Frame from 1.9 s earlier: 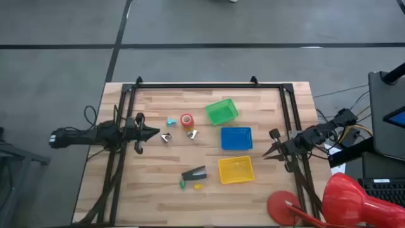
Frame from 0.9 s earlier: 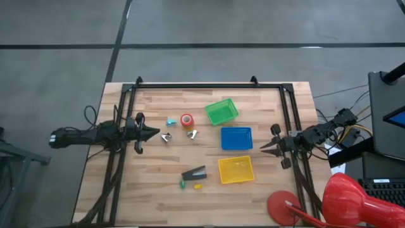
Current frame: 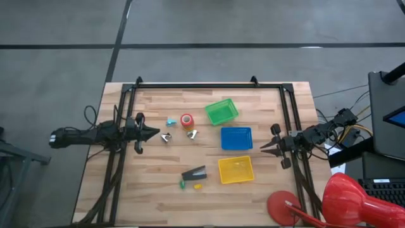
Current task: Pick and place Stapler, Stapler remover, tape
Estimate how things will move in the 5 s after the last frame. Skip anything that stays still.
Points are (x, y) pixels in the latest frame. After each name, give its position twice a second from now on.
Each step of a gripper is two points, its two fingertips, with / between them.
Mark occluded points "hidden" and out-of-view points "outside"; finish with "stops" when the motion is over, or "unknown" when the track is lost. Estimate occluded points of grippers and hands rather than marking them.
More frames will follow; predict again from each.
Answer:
robot's left gripper: (161, 131)/(161, 131) (151, 110)/(151, 110) (165, 118)/(166, 122) (178, 118)/(182, 126) (189, 119)/(191, 129) (187, 118)/(189, 127) (186, 118)/(189, 126) (187, 120)/(189, 125) (189, 121)/(191, 127) (187, 122)/(188, 128) (187, 124)/(188, 125)

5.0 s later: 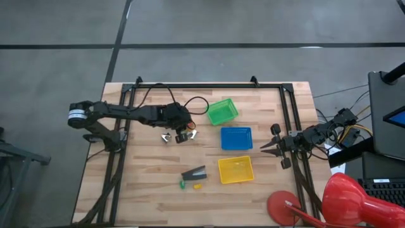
red tape roll: (187, 120) (189, 118) (201, 115) (212, 113) (224, 111) stops
robot's left gripper: (187, 124)/(188, 125) (192, 120)/(192, 121) (209, 113)/(210, 114) (224, 106)/(224, 108) (224, 111)/(225, 112) (224, 110)/(225, 114) (213, 111)/(214, 117) (188, 124)/(189, 130) (185, 121)/(185, 127) (187, 124)/(187, 129) (188, 125)/(188, 127)

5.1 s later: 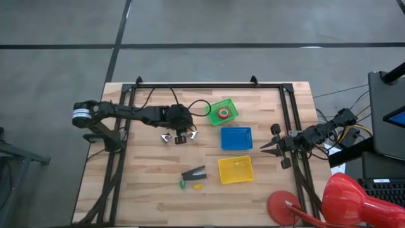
green tape roll: hidden hidden hidden hidden hidden hidden hidden hidden (195, 118) (202, 115) (213, 111)
robot's left gripper: (188, 125)/(188, 126) (190, 124)/(190, 125) (188, 125)/(188, 126) (187, 123)/(189, 129) (190, 120)/(191, 127) (185, 124)/(187, 130) (186, 125)/(186, 127) (187, 121)/(188, 123) (194, 121)/(194, 123) (203, 119)/(203, 121) (215, 115)/(215, 117)

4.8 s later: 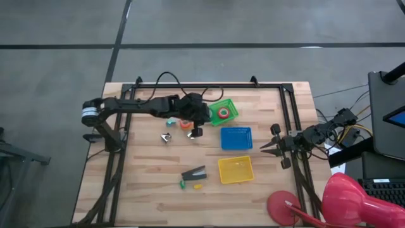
green tape roll: (208, 113) (221, 110) stops
robot's left gripper: (210, 117)/(210, 119) (220, 111)/(220, 113) (224, 111)/(224, 113) (223, 111)/(223, 113) (225, 111)/(225, 114) (224, 112)/(225, 114) (224, 109)/(225, 115) (210, 107)/(211, 114) (191, 114)/(192, 120) (185, 120)/(186, 126) (185, 120)/(187, 126)

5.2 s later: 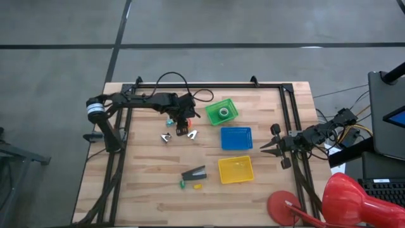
orange tape roll: (185, 122) (185, 122) (185, 122) (185, 122) (187, 120) (195, 115) (206, 110) (219, 108) (225, 110) stops
robot's left gripper: (186, 120)/(187, 126) (186, 122)/(187, 128) (185, 125)/(186, 130) (185, 122)/(185, 127) (187, 122)/(187, 123) (196, 114)/(197, 116) (206, 109)/(207, 111) (220, 109)/(220, 111) (224, 114)/(224, 115) stops

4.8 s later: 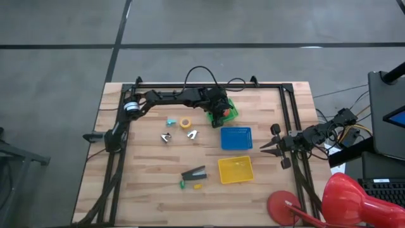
robot's left gripper: (224, 113)/(224, 115) (225, 112)/(225, 114) (224, 112)/(225, 116) (214, 106)/(215, 111) (188, 121)/(189, 126) (176, 126)/(176, 131) (183, 121)/(183, 126) (186, 123)/(186, 127) stops

